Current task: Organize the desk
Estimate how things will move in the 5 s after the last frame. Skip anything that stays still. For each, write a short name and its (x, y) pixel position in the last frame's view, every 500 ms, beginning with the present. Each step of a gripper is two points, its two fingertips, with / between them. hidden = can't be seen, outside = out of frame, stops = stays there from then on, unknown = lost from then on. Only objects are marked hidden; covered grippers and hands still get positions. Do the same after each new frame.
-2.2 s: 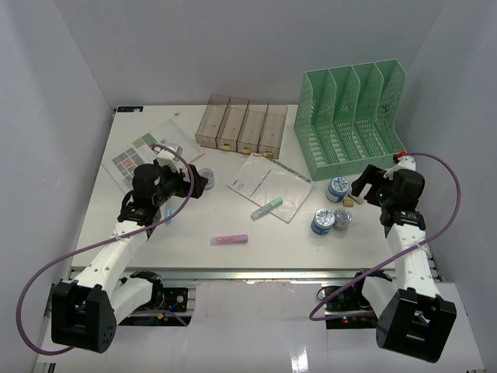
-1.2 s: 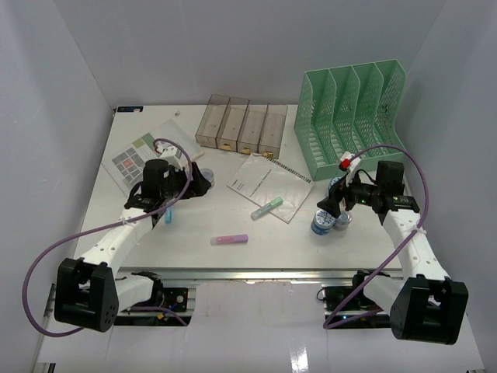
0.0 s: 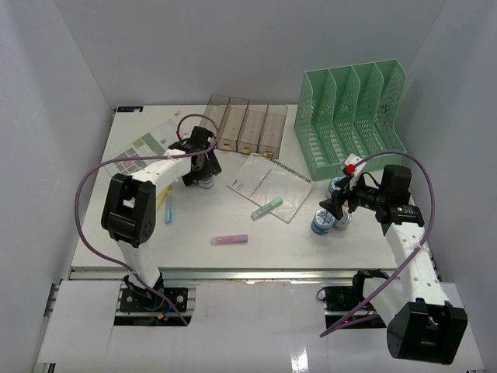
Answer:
small clear jar of paper clips: (206, 180) (205, 180) (213, 150) (212, 113) hidden hidden (217, 117) stops
robot's left gripper: (194, 182)/(214, 174) (196, 183)/(212, 177) (206, 155)/(223, 150) (203, 114)/(218, 107) (209, 101)/(223, 94) (209, 112)/(223, 106) (207, 109)/(225, 101) (192, 112)/(214, 104) (176, 186)/(199, 177) (183, 191)/(205, 184) (182, 180)/(204, 174)

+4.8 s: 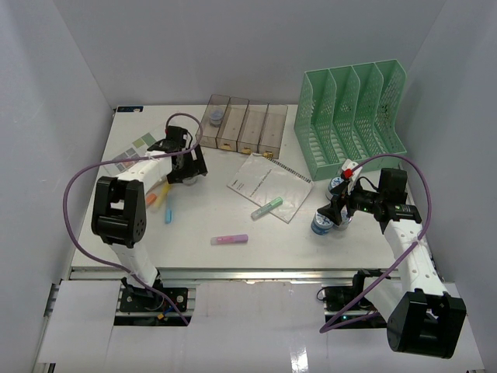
small clear jar of paper clips: (189, 176) (189, 176) (194, 165) (204, 141) (210, 120) (210, 129) stops
robot's left gripper: (182, 181)/(204, 174) (179, 172)/(200, 166) (186, 171)/(200, 168) (199, 118)/(213, 111) (204, 120)/(217, 115) (200, 121)/(219, 114) (191, 135)/(213, 130) (181, 190)/(203, 191) (176, 186)/(199, 188) (175, 185)/(198, 187) (183, 185)/(204, 189)
robot's right gripper: (317, 209)/(330, 191) (317, 209)/(330, 191) (317, 209)/(330, 191) (317, 209)/(330, 191) (317, 209)/(330, 191) (318, 210)/(330, 192) (320, 212)/(333, 195) (338, 215)/(351, 195) (345, 226)/(352, 203) (342, 226)/(345, 204) (337, 229)/(339, 209)

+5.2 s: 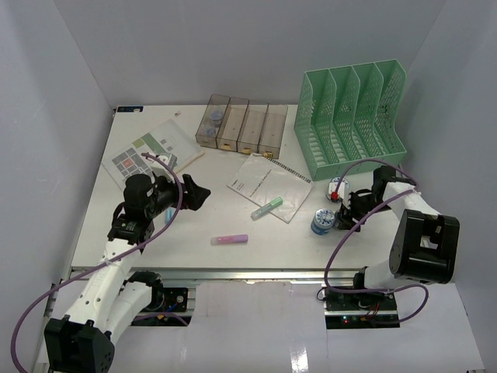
small clear jar of paper clips: (341, 219) (325, 214) (308, 209) (292, 204) (290, 199) (277, 195) (250, 168) (213, 118) hidden hidden (218, 108)
robot's left gripper: (189, 185)/(209, 190) (228, 199)/(238, 199) (279, 193)/(290, 189) (288, 195)/(299, 190) (286, 196)/(298, 192) (283, 196)/(294, 193) (217, 161)/(231, 157) (203, 121)/(217, 118) (205, 111)/(219, 109) stops
robot's right gripper: (338, 227)/(340, 211) (342, 206)/(347, 188) (297, 212)/(297, 193) (289, 209)/(291, 191) (289, 203)/(292, 185) (288, 203)/(293, 179) (304, 196)/(314, 173) (307, 209)/(317, 187) stops

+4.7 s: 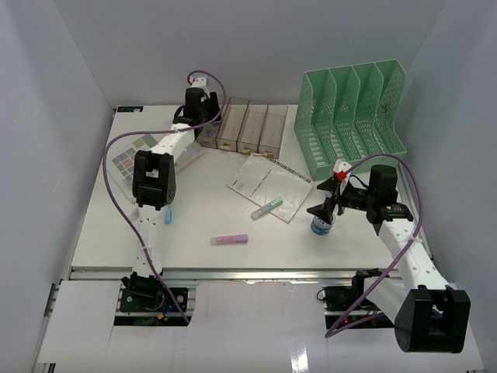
blue jar with patterned lid: (322, 221) (322, 221) (322, 221) (322, 221) (322, 221) (322, 221) (322, 221) (317, 217) (286, 178) (245, 134) (236, 121)
robot's left gripper: (205, 112)/(218, 111) (203, 112)/(222, 110) (200, 107)/(221, 104) (191, 160)/(211, 163) (183, 192)/(204, 196) (179, 192)/(201, 195) stops
robot's right gripper: (307, 208)/(316, 187) (307, 208)/(316, 187) (307, 208)/(317, 187) (311, 213)/(321, 193) (312, 217)/(326, 199) (315, 227)/(330, 210) (317, 225)/(328, 211) (314, 217)/(323, 202) (282, 179)/(289, 162) (240, 133)/(249, 118) (232, 117)/(244, 104)

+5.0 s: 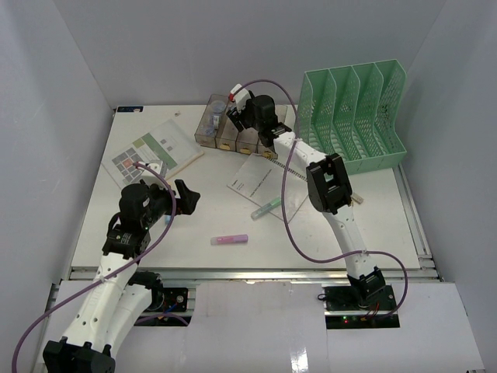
blue jar with patterned lid: hidden hidden (337, 190) (337, 190) (337, 190) (337, 190) (332, 191) (330, 191) (322, 193) (302, 202) (288, 212)
robot's left gripper: (176, 191)/(198, 194) (177, 192)/(200, 194) (181, 192)/(203, 197) (184, 192)/(205, 198) (186, 193)/(206, 199) (187, 193)/(207, 199) (200, 198)/(216, 204) (217, 207)/(226, 210) (242, 223)/(253, 226) (264, 212)/(278, 214) (274, 205)/(287, 205)
robot's right gripper: (232, 117)/(244, 105) (231, 110)/(248, 94) (268, 161)/(274, 136) (334, 203)/(354, 194) (335, 194)/(356, 189) (330, 192)/(351, 186) (324, 190)/(341, 184) (323, 191)/(340, 184) (321, 193)/(336, 187) (303, 205)/(310, 191) (289, 222)/(292, 205)

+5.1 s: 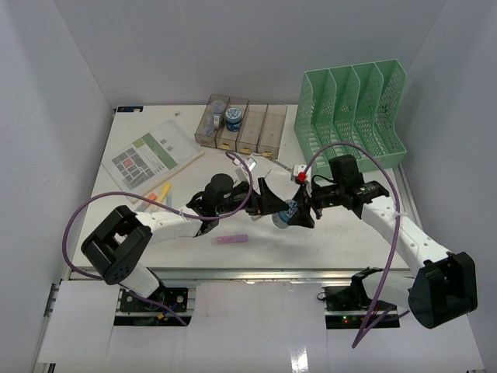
blue jar with patterned lid: (285, 214) (286, 213) (287, 208) (287, 205) (277, 199) (227, 150) (227, 129) (226, 124) (227, 127) (228, 132) (228, 133)
robot's left gripper: (276, 206)/(288, 206) (277, 209)/(289, 209) (279, 210)/(291, 207) (282, 214)/(294, 206) (275, 210)/(286, 202) (220, 159)/(236, 151) (217, 131)/(234, 128) (218, 121)/(235, 121) (219, 125)/(236, 126) (218, 124)/(237, 126) (219, 120)/(240, 121)
robot's right gripper: (287, 222)/(289, 204) (283, 221)/(286, 202) (286, 216)/(290, 197) (284, 213)/(289, 193) (283, 217)/(288, 192) (293, 215)/(299, 191) (295, 217)/(302, 193) stops

